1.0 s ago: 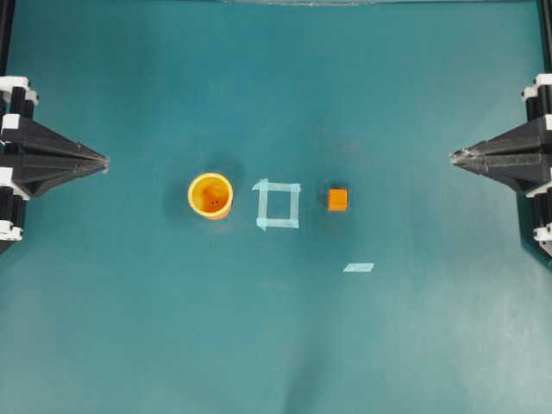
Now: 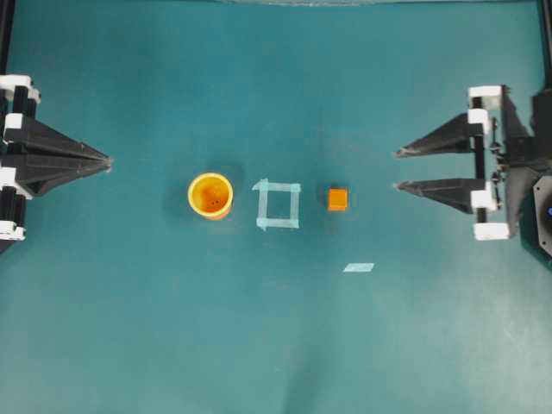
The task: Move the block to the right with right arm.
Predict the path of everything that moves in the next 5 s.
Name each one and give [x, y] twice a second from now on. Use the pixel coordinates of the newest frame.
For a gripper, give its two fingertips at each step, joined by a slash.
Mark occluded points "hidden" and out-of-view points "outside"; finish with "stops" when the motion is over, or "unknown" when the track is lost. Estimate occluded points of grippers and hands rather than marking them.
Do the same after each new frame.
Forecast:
orange block: [337, 199] [337, 199] [337, 199] [337, 199] [337, 199] [342, 190] [368, 181] [415, 175] [463, 174] [499, 177] [521, 180]
right gripper: [395, 154]/[394, 186] [360, 153]/[357, 186] [334, 170]/[333, 202] [328, 183]/[325, 212] [329, 185]/[326, 211] [335, 177]/[331, 204] [360, 167]/[356, 195] [408, 161]/[403, 190] [455, 160]/[450, 190] [491, 162]/[487, 193] [513, 165]/[510, 196]

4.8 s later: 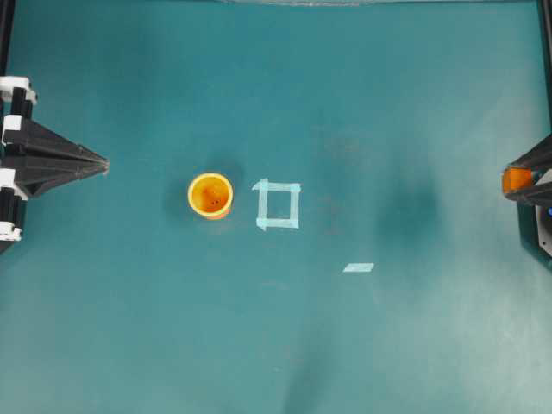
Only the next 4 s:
orange block: [517, 179] [528, 181] stops
right gripper: [509, 165]/[505, 196] [520, 166]/[516, 197] stops

